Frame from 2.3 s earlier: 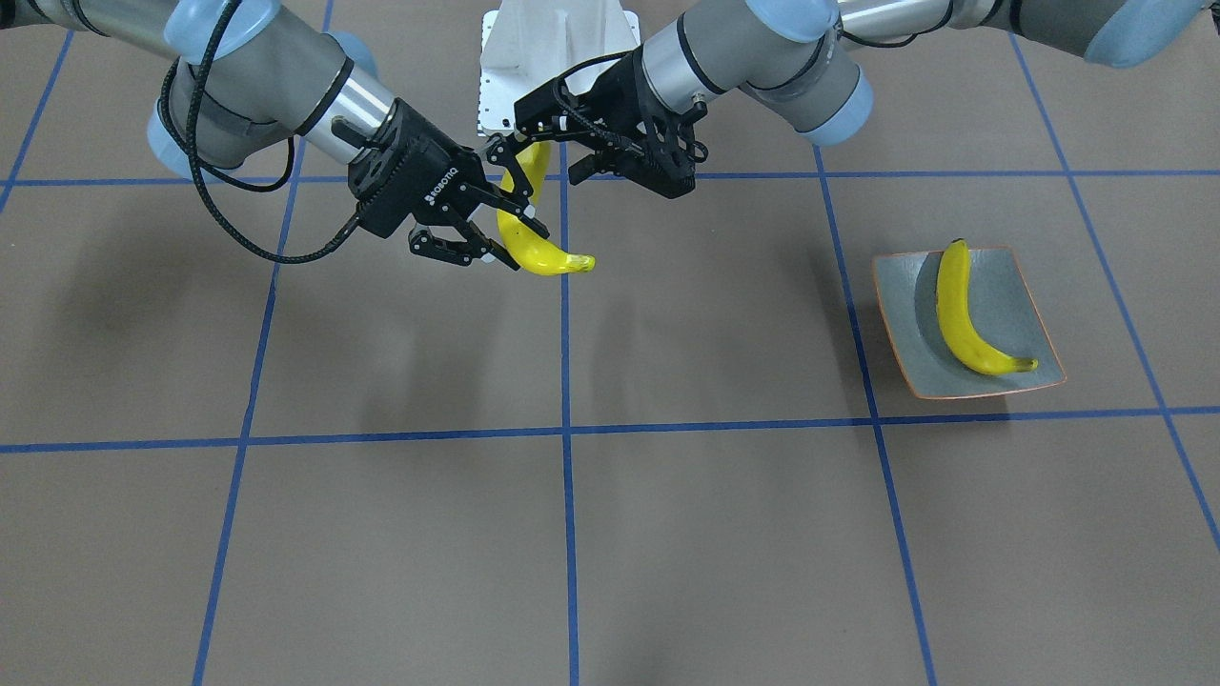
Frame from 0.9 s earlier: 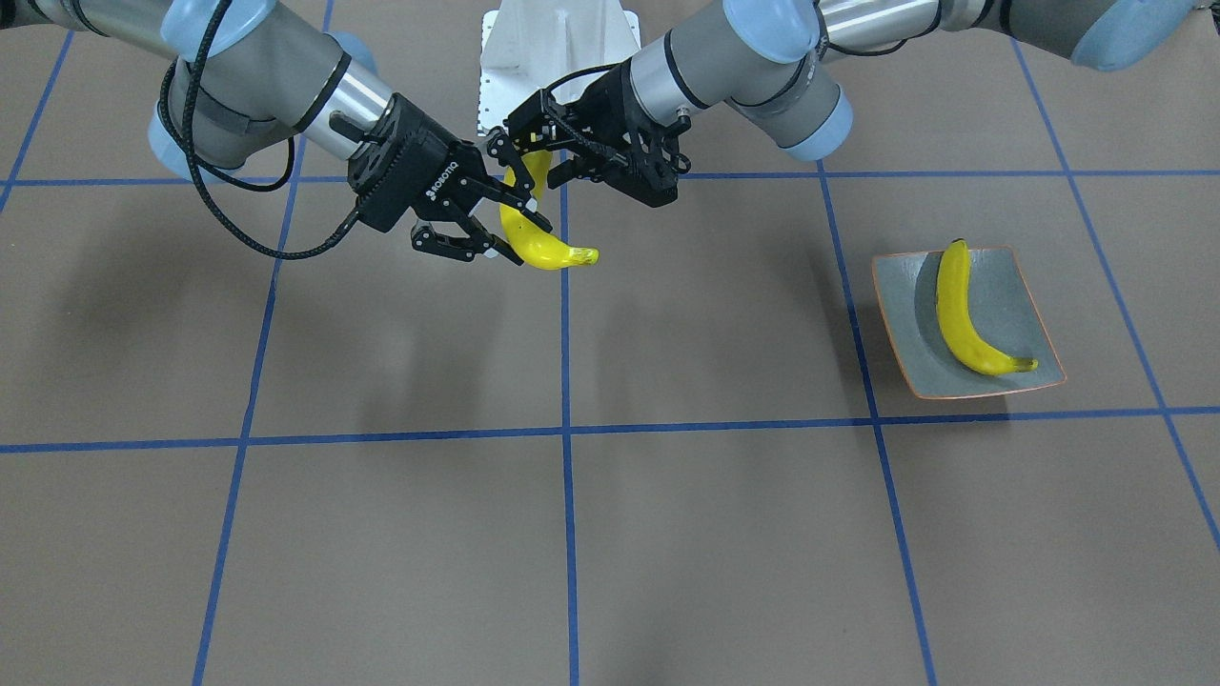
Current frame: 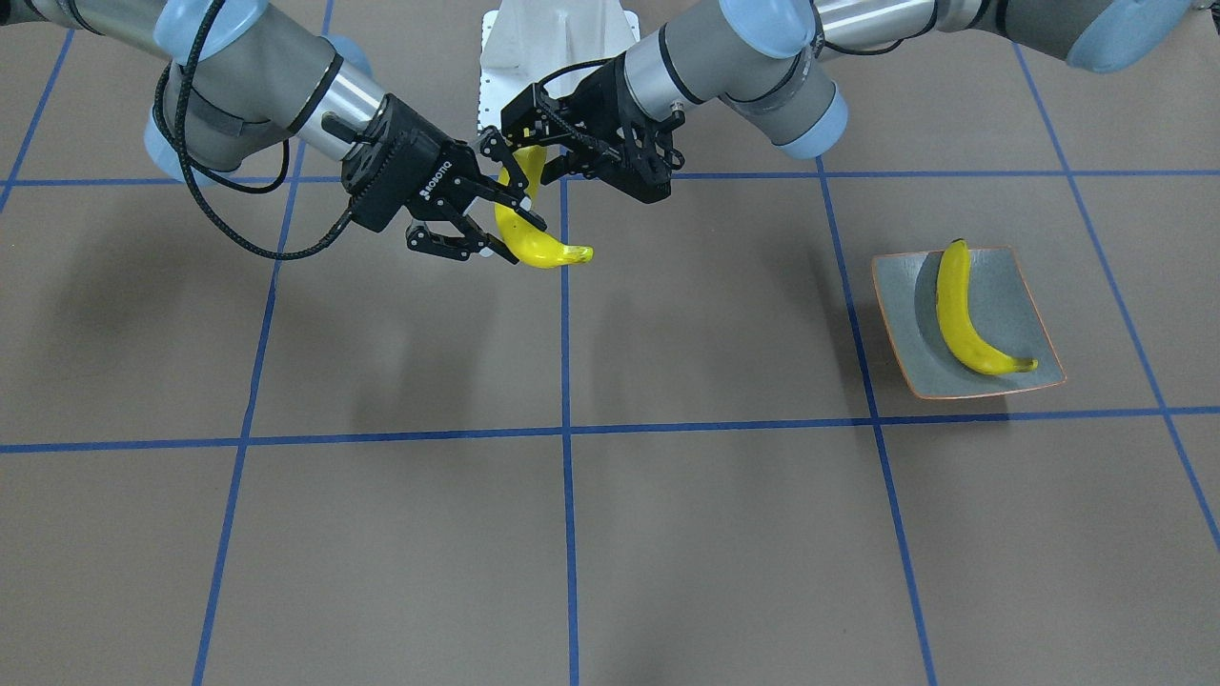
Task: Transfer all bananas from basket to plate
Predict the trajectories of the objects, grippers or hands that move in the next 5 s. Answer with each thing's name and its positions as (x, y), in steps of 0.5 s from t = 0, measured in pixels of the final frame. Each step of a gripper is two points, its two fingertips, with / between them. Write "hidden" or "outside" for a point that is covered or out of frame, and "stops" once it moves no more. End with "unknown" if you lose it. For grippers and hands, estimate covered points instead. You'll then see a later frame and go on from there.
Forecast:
yellow banana: (528, 215) (527, 214) (526, 214) (526, 226) (526, 244) (575, 253) (642, 264) (730, 279) (841, 298) (895, 308) (932, 319)
robot's left gripper: (541, 177)/(496, 155) (537, 177)/(492, 154) (525, 177)/(496, 162) (528, 179)/(501, 167) (531, 182)/(507, 172) (545, 196)/(522, 187) (593, 208)/(571, 201) (726, 216)/(705, 211) (822, 242)/(797, 242) (893, 250)/(865, 252) (926, 263)/(899, 265)
robot's right gripper: (542, 230)/(518, 258) (542, 228)/(518, 256) (542, 226)/(518, 255) (547, 218)/(517, 253) (550, 198)/(497, 258) (505, 230)/(449, 285) (343, 320)/(277, 355) (202, 405)/(129, 411) (128, 418)/(47, 419) (119, 421)/(38, 421) (119, 422)/(38, 421)

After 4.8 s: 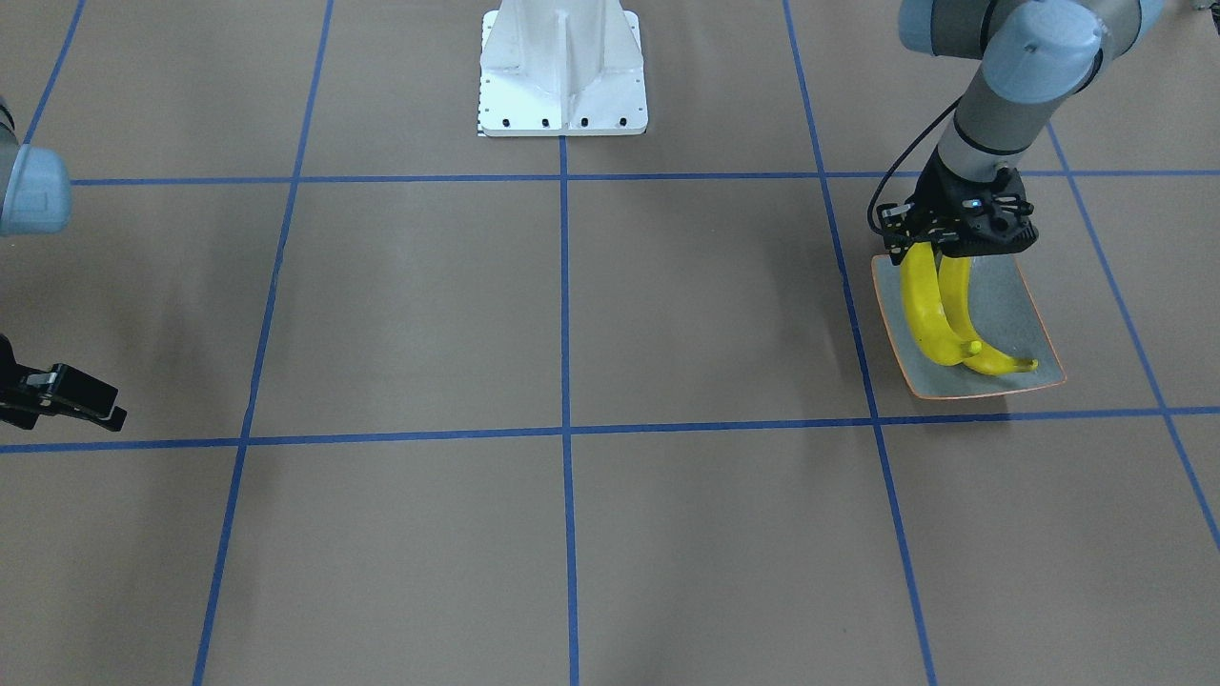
yellow banana: (930, 314) (937, 327) (941, 332) stops
robot's left gripper: (923, 258)/(895, 260) (930, 270)/(903, 273) (940, 277)/(912, 279) (968, 278)/(902, 281) (967, 291)/(894, 293) (933, 289)/(854, 293) (911, 288)/(833, 290) (898, 289)/(821, 291) (896, 291)/(819, 291) (893, 298)/(817, 297) (892, 301)/(816, 300)
robot's right gripper: (118, 422)/(37, 421) (119, 421)/(38, 421) (120, 421)/(39, 421) (121, 421)/(40, 421) (54, 427)/outside outside outside outside outside outside outside

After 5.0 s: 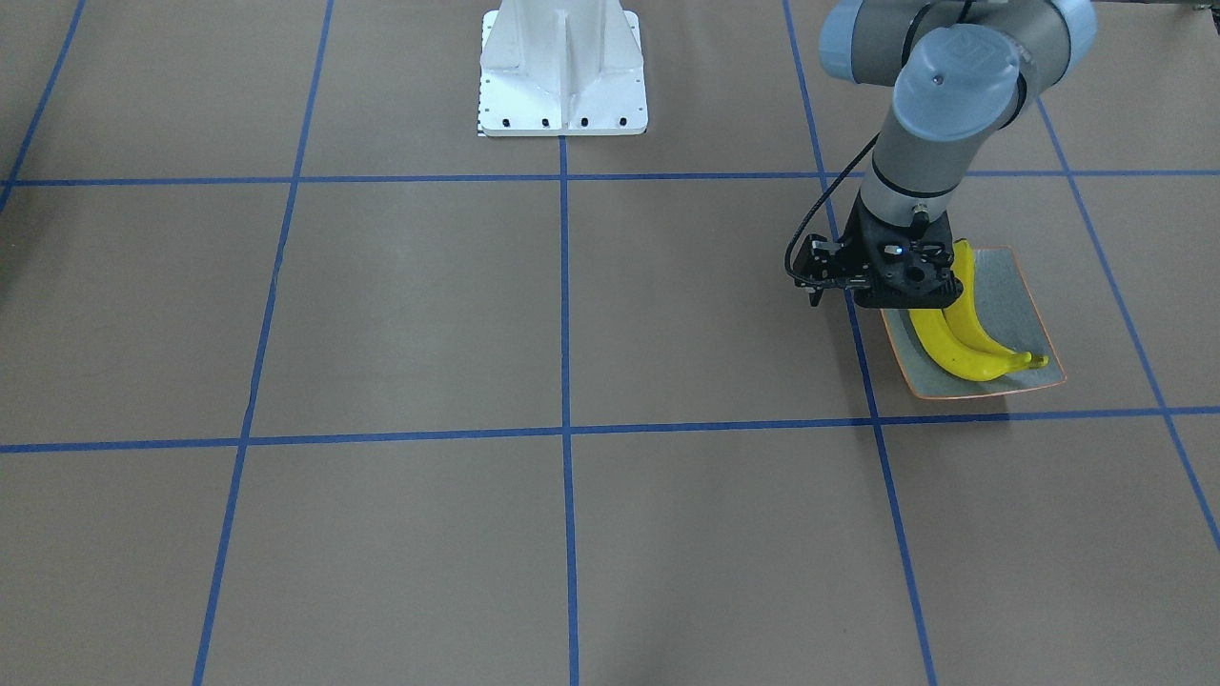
yellow banana: hidden hidden hidden hidden hidden hidden hidden (48, 385) (134, 377) (276, 364) (418, 352)
robot's left gripper: (892, 301)/(816, 300) (892, 301)/(816, 300) (892, 300)/(816, 300) (892, 300)/(816, 300) (893, 300)/(818, 300) (890, 299)/(814, 298) (876, 300)/(801, 297) (866, 298)/(792, 295) (863, 298)/(789, 294) (863, 297)/(789, 294) (852, 292)/(779, 289)
robot's right gripper: outside outside outside outside outside outside outside (23, 389)/(4, 407) (137, 387)/(110, 402) (324, 383)/(291, 394) (445, 355)/(420, 366)

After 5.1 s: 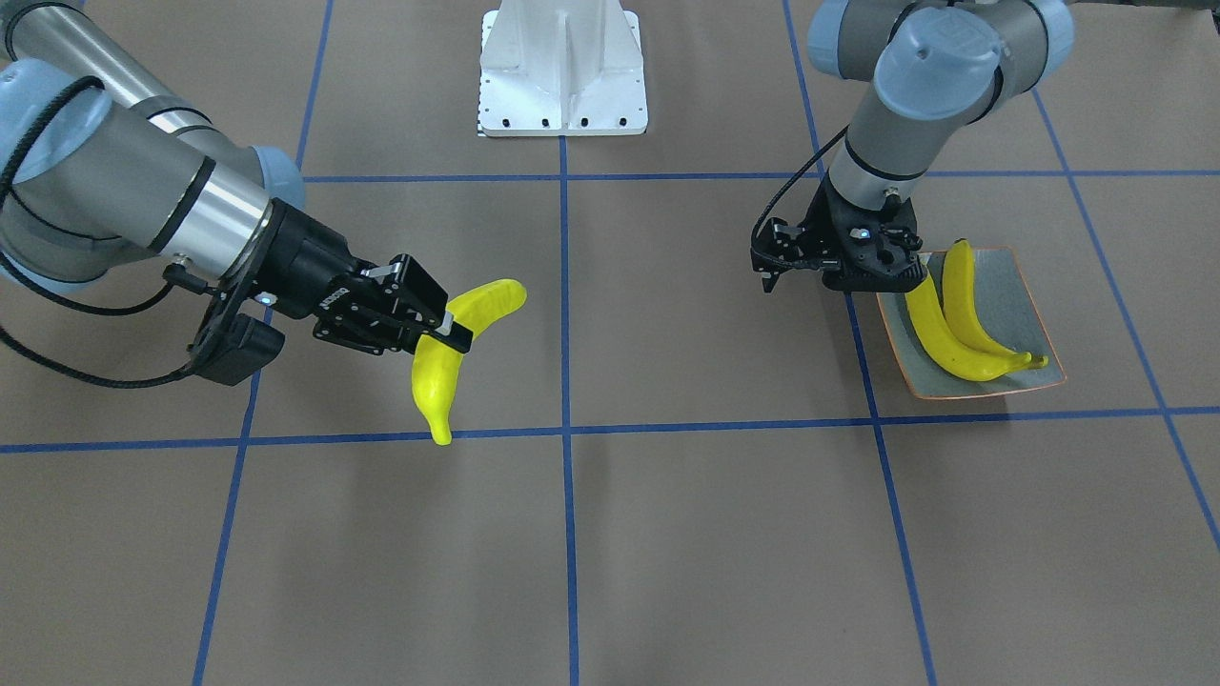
yellow banana: (452, 349) (479, 313) (505, 278) (495, 226) (486, 174) (472, 106) (460, 49) (451, 21) (459, 11) (466, 6) (471, 6)
robot's left gripper: (843, 289)/(771, 286) (789, 263)/(720, 254) (740, 229)/(673, 205) (704, 178)/(645, 134) (681, 158)/(623, 107) (647, 115)/(603, 53) (605, 50)/outside (548, 1)/outside outside outside outside
robot's right gripper: (466, 346)/(442, 358) (505, 312)/(487, 326) (519, 266)/(504, 287) (511, 199)/(502, 228) (492, 158)/(488, 190) (483, 101)/(483, 135) (455, 22)/(461, 62) outside/(466, 23) outside outside outside

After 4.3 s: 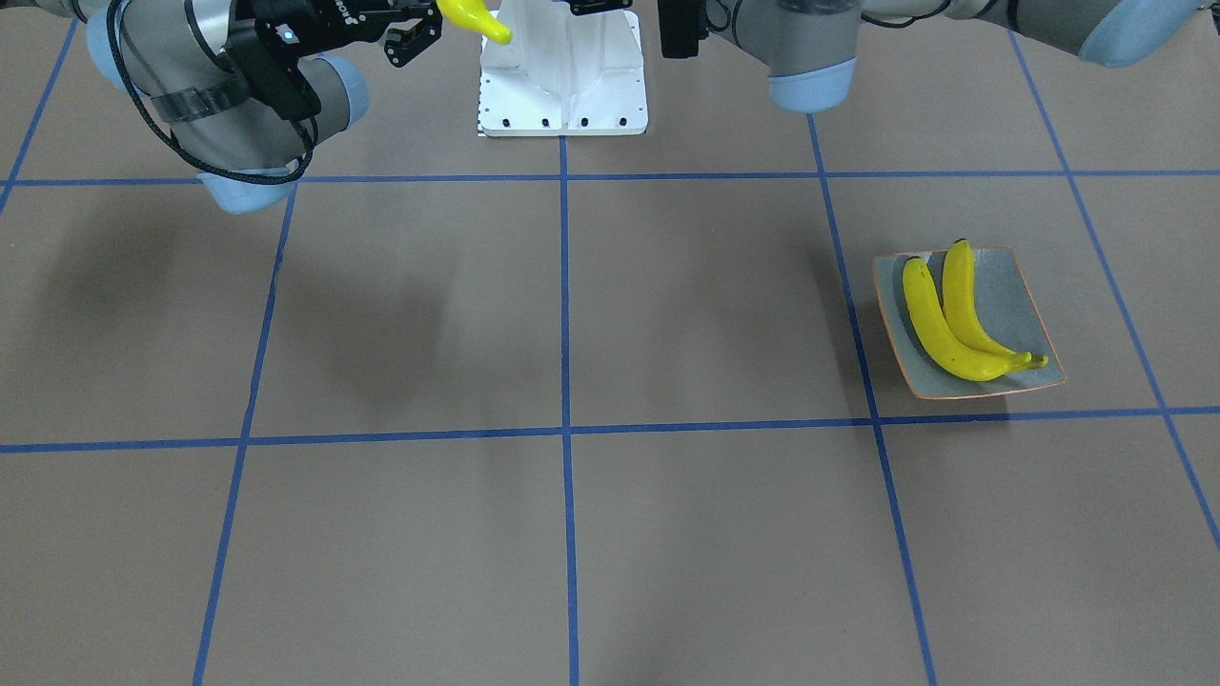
yellow banana: (463, 6) (468, 6) (473, 6) (477, 6) (479, 7) (479, 11) (480, 14) (491, 25) (513, 46) (575, 117) (691, 236)
robot's left gripper: outside outside outside outside outside outside outside outside outside (562, 66)/(549, 39) (647, 198)/(629, 176)
robot's right gripper: outside outside outside outside outside outside outside/(498, 0) outside/(487, 14) outside/(437, 53) (302, 100)/(317, 185) (180, 286)/(146, 330)

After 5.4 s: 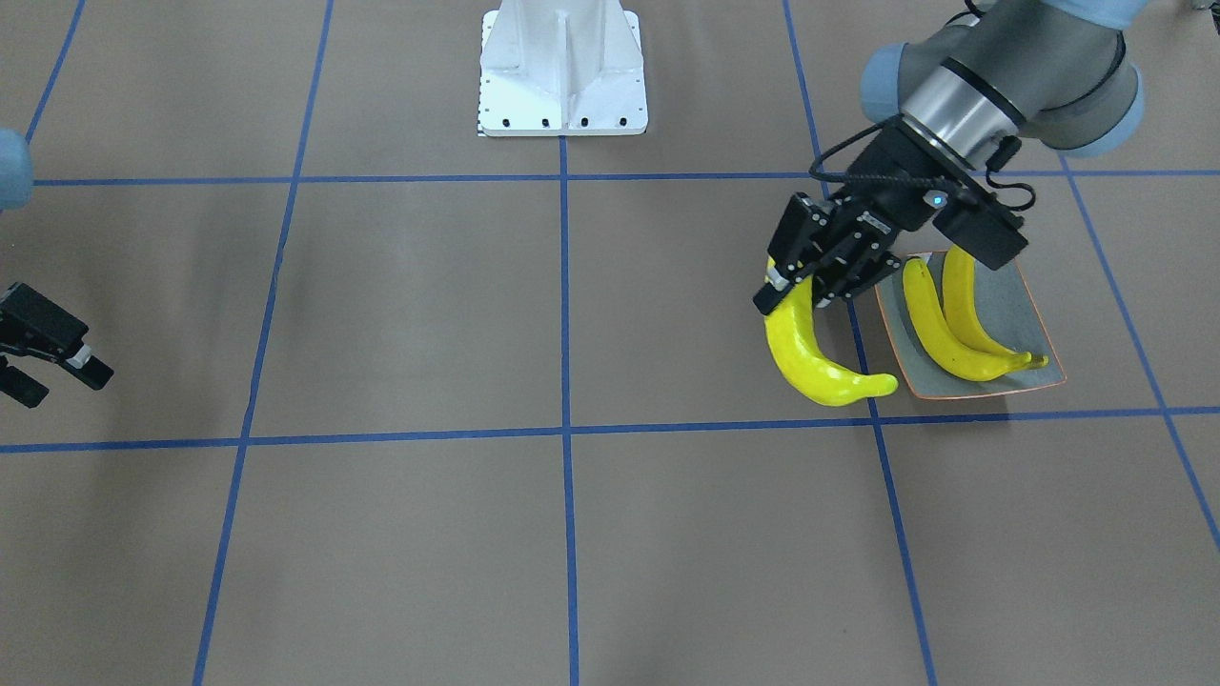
yellow banana: (804, 349) (884, 358) (964, 367) (972, 366) (952, 361) (940, 356) (937, 350) (934, 344) stops
robot's left gripper: (783, 319)/(758, 308) (940, 364)/(910, 364) (979, 339)/(952, 343) (953, 334)/(928, 339) (933, 328)/(908, 334) (930, 322)/(905, 328) (929, 315)/(904, 321) (948, 299)/(892, 309) (946, 287)/(883, 293) (932, 290)/(864, 294) (924, 293)/(856, 297)
robot's right gripper: (104, 383)/(42, 401) (51, 404)/outside (24, 389)/outside (19, 387)/outside (19, 389)/outside (20, 391)/outside (20, 395)/outside (18, 395)/outside outside outside outside

